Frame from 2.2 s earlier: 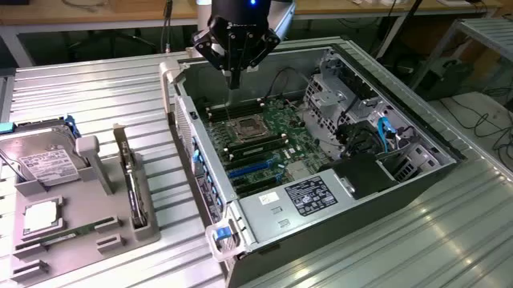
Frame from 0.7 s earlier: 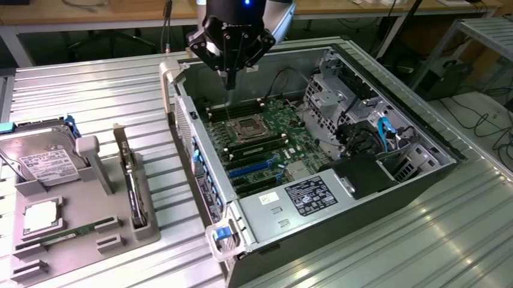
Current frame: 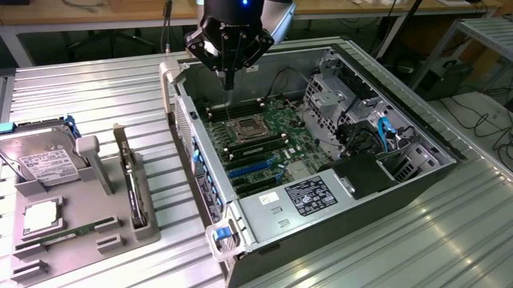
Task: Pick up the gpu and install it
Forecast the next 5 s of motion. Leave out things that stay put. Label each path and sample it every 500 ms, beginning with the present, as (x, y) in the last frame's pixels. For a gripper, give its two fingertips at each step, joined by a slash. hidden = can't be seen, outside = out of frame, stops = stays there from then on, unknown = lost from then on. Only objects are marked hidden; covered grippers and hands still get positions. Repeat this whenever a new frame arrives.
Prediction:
gripper: (228, 86)/(227, 86) (227, 87)/(226, 87) (226, 87)/(225, 87) (225, 87)/(224, 87) (224, 87)/(223, 87) (223, 87)/(223, 87) (222, 88)/(221, 88) (220, 88)/(220, 88) stops

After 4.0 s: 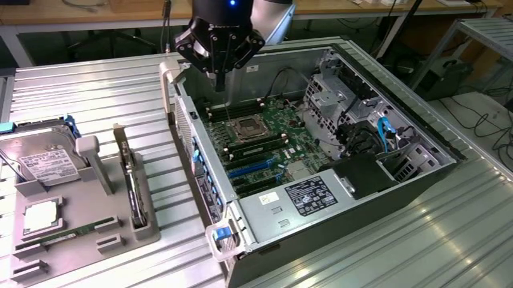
gripper: (219, 88)/(219, 88) (218, 88)/(218, 88) (217, 88)/(216, 88) (216, 89)/(215, 89) (215, 89)/(214, 89) (214, 89)/(213, 89) (213, 89)/(212, 89) (211, 89)/(211, 90) stops

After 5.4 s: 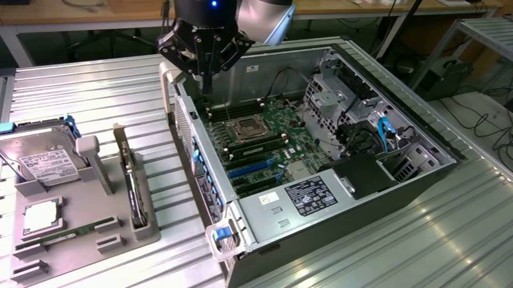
gripper: (206, 90)/(206, 90) (205, 91)/(205, 91) (204, 91)/(204, 91) (203, 91)/(203, 91) (202, 91)/(201, 91) (200, 92)/(200, 92) (199, 92)/(198, 92) (197, 92)/(197, 92) (196, 92)/(196, 92) stops

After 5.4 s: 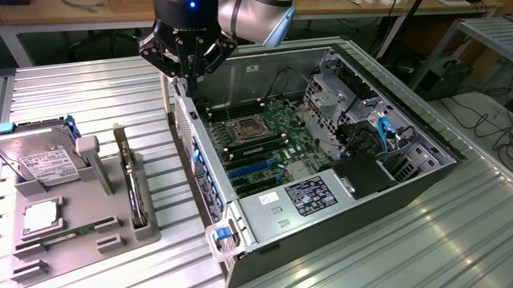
gripper: (192, 93)/(192, 93) (191, 93)/(190, 93) (190, 94)/(189, 94) (188, 94)/(188, 94) (187, 94)/(187, 94) (186, 94)/(185, 95) (184, 95)/(184, 95) (182, 95)/(182, 95) (181, 95)/(181, 96) stops

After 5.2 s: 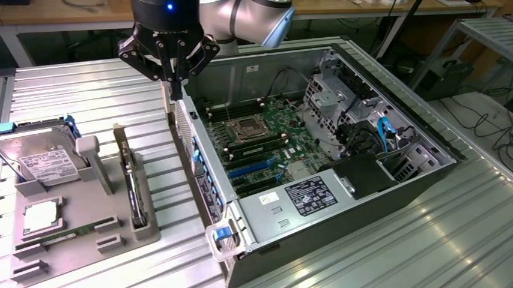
gripper: (177, 96)/(177, 96) (176, 97)/(175, 97) (173, 97)/(173, 97) (171, 98)/(170, 98) (169, 98)/(169, 98) (168, 99)/(167, 99) (166, 99)/(165, 99) (164, 100)/(164, 100) (162, 100)/(162, 100) stops

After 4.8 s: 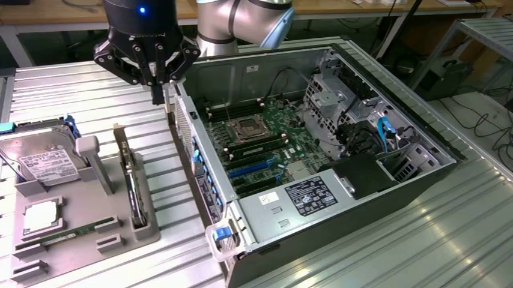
gripper: (160, 101)/(159, 101) (158, 101)/(157, 101) (156, 101)/(155, 102) (154, 102)/(154, 102) (152, 102)/(152, 102) (150, 103)/(150, 103) (148, 103)/(148, 103) (145, 104)/(145, 104) (143, 104)/(143, 105) stops

